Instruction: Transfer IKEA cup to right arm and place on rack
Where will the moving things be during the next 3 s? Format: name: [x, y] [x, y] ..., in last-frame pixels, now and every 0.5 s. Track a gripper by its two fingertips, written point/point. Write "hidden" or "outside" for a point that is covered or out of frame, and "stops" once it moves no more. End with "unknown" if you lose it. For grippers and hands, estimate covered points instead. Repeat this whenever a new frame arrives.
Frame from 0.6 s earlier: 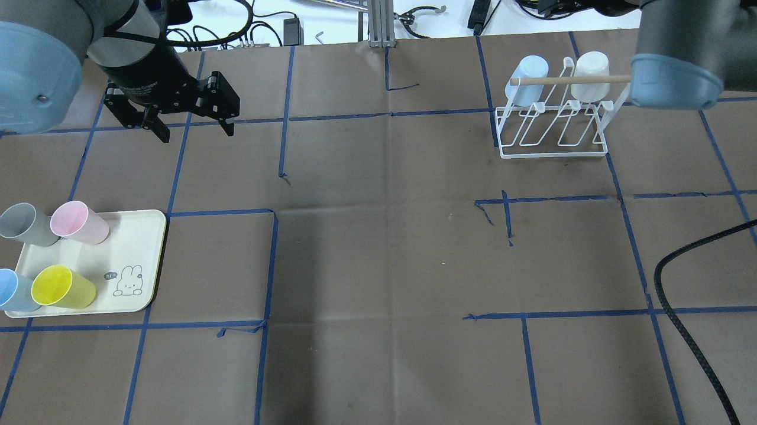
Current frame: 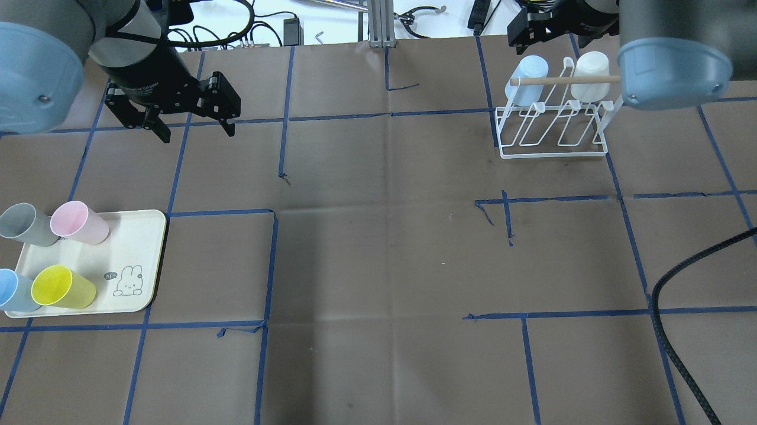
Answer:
robot's right gripper: [518, 65]/[576, 59] [524, 113]/[587, 110] [524, 129]/[588, 129] [521, 136]/[585, 136] stops

